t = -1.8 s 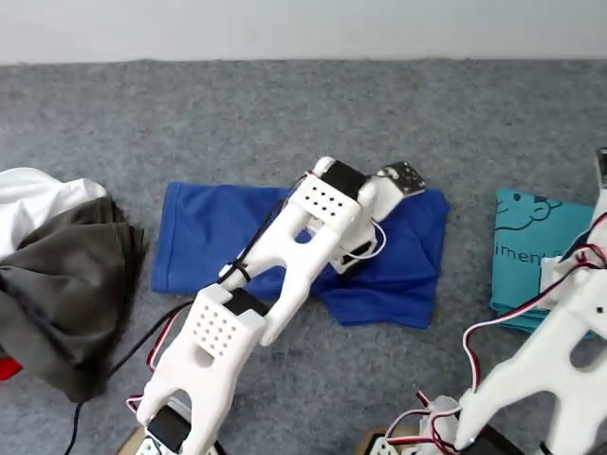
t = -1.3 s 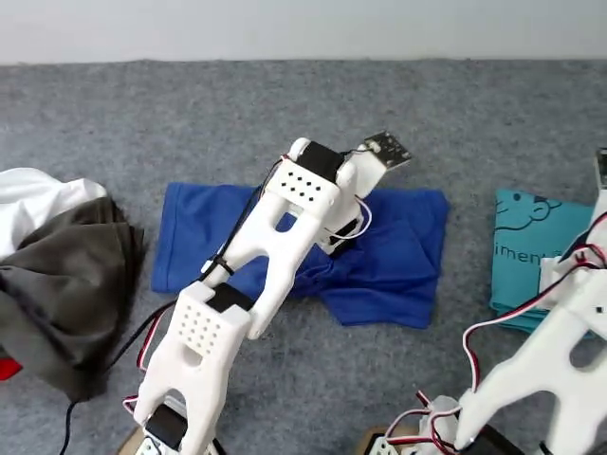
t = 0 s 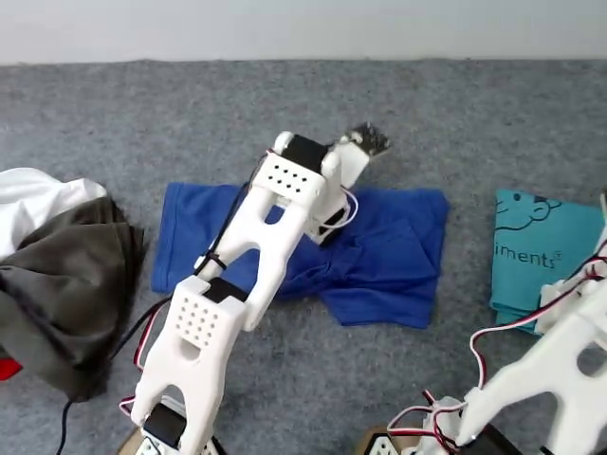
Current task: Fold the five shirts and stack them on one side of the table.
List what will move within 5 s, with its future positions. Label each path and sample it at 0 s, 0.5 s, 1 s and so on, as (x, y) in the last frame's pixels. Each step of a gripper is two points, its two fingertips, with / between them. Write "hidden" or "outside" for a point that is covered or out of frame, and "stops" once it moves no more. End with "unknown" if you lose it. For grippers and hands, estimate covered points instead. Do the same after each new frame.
left gripper: (311, 246)/(322, 248) (320, 252)/(330, 254) (317, 257)/(326, 259) (310, 258)/(320, 260) (310, 240)/(320, 242) (255, 218)/(266, 220) (185, 224)/(198, 224) (163, 232)/(176, 232) stops
right gripper: (545, 320)/(556, 324) (536, 332)/(547, 335) (529, 342)/(539, 346) (525, 347)/(536, 351) (510, 331)/(521, 334) (464, 295)/(475, 296) (419, 268)/(430, 267) (395, 251)/(406, 251) (377, 247)/(389, 247) (386, 244)/(397, 244) (402, 253)/(412, 253)

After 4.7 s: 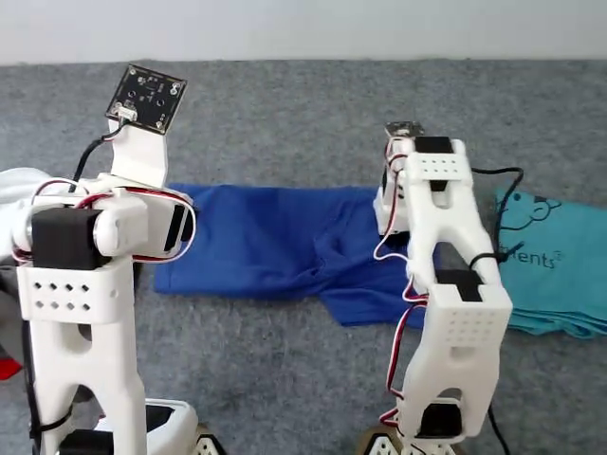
blue shirt: (307, 247) (309, 248) (309, 248) (309, 248) (309, 248) (307, 246) (306, 244) (302, 239) stops
left gripper: (164, 235)/(176, 235) (164, 235)/(176, 235) (171, 235)/(184, 235) (276, 282)/(291, 288) (345, 315)/(369, 328) (355, 303)/(372, 312) (364, 291)/(376, 296) (353, 268)/(363, 272) (330, 257)/(341, 261) (320, 246)/(341, 253) (322, 251)/(341, 259)
right gripper: (394, 244)/(405, 244) (407, 259)/(417, 259) (399, 228)/(410, 228) (497, 228)/(508, 231) (559, 277)/(570, 281) (562, 279)/(572, 282) stops

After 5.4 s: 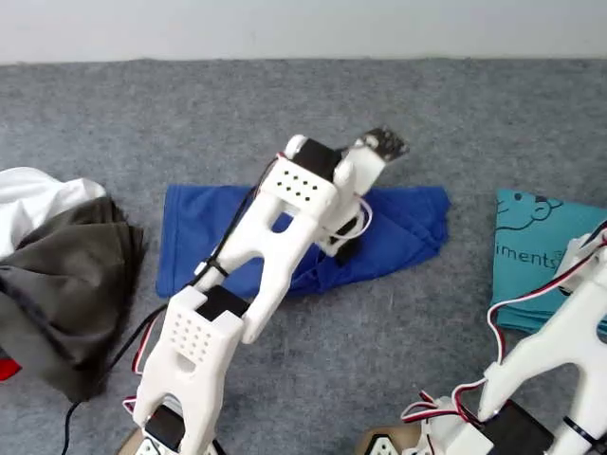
blue shirt: (298, 238) (298, 238) (298, 238) (298, 238) (298, 238) (297, 235) (302, 230) (336, 229) (354, 231) (360, 243) (352, 257)
left gripper: (324, 255)/(341, 264) (300, 264)/(318, 272) (247, 230)/(269, 234) (208, 222)/(232, 223) (185, 244)/(209, 244) (193, 231)/(211, 231) (235, 203)/(244, 205) (320, 212)/(329, 216) (372, 226)/(387, 234) (327, 216)/(345, 223) (303, 281)/(317, 287)
right gripper: (565, 281)/(576, 284) (565, 281)/(576, 284) (565, 281)/(576, 284) (565, 281)/(576, 284) (565, 281)/(576, 284) (565, 281)/(576, 284) (562, 285)/(574, 289) (548, 303)/(566, 309) stops

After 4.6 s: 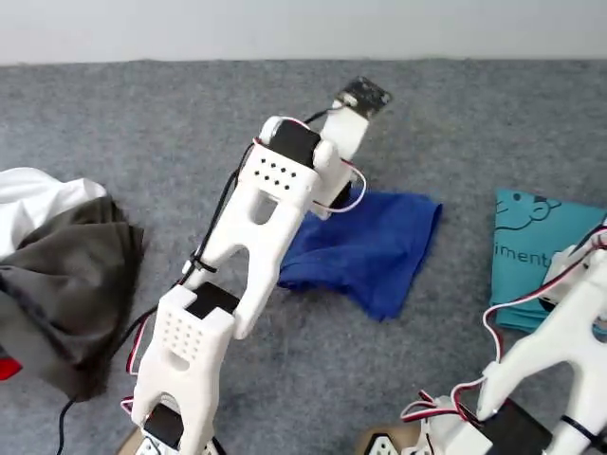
blue shirt: (360, 246) (350, 260) (349, 258) (349, 257) (349, 257) (349, 257) (350, 255) (352, 248) (353, 241) stops
left gripper: (314, 213)/(331, 219) (300, 298)/(313, 304) (281, 250)/(295, 255) (207, 233)/(220, 235) (132, 239)/(145, 238) (115, 246)/(128, 243) (120, 256)/(133, 253) stops
right gripper: (548, 303)/(566, 309) (548, 303)/(566, 309) (514, 288)/(534, 293) (449, 265)/(471, 268) (404, 243)/(429, 242) (403, 230)/(429, 231) (407, 238)/(418, 237) (410, 209)/(419, 209) (405, 198)/(414, 196) (397, 209)/(413, 206) (398, 243)/(416, 240)

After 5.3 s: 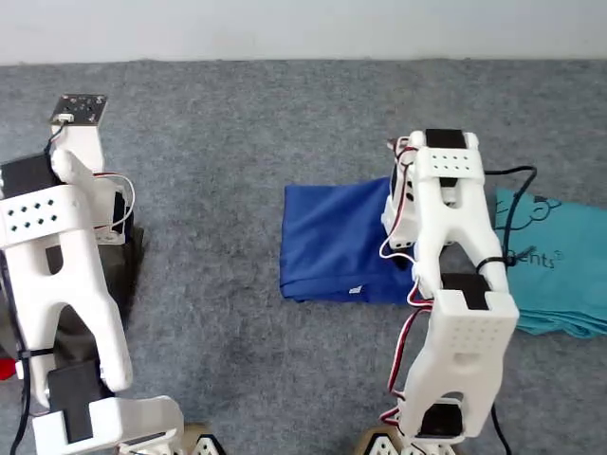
blue shirt: (353, 240) (353, 240) (353, 240) (353, 240) (353, 241) (353, 242) (355, 240) (356, 239) (356, 242) (370, 245) (377, 215)
left gripper: (120, 256)/(133, 253) (120, 256)/(133, 253) (120, 256)/(133, 253) (120, 256)/(133, 253) (120, 256)/(133, 253) (120, 256)/(133, 253) (121, 260)/(134, 257) (122, 263)/(136, 261) (122, 263)/(136, 261) (122, 263)/(136, 261) (138, 246)/(153, 248)
right gripper: (399, 266)/(417, 264) (405, 272)/(421, 269) (410, 277)/(426, 274) (412, 269)/(428, 266) (407, 242)/(426, 240) (402, 216)/(423, 213) (401, 205)/(424, 202) (396, 212)/(425, 208) (384, 238)/(424, 234) (403, 232)/(432, 213) (410, 192)/(429, 168)

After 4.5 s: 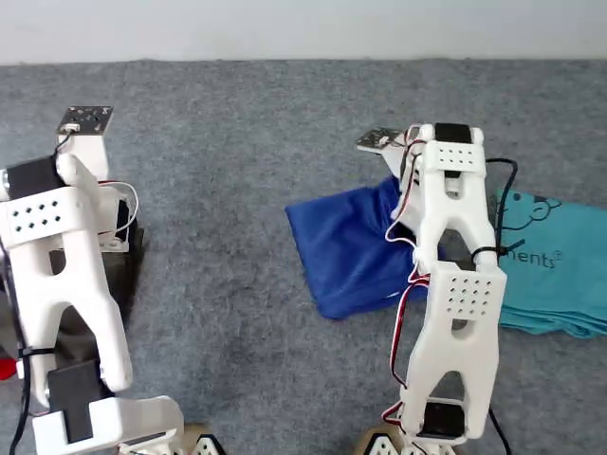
blue shirt: (370, 245) (377, 215) (376, 210) (376, 210) (376, 210) (376, 208) (414, 204) (507, 201) (524, 222) (541, 244) (558, 265)
left gripper: (122, 263)/(136, 261) (138, 246)/(153, 248) (133, 247)/(148, 249) stops
right gripper: (403, 232)/(432, 213) (410, 192)/(429, 168) (398, 173)/(436, 166) (379, 187)/(424, 193) (373, 202)/(411, 211) (379, 210)/(404, 216) (414, 207)/(431, 211) (506, 204)/(521, 208) (533, 225)/(548, 229) (561, 246)/(575, 251) (589, 266)/(602, 272)

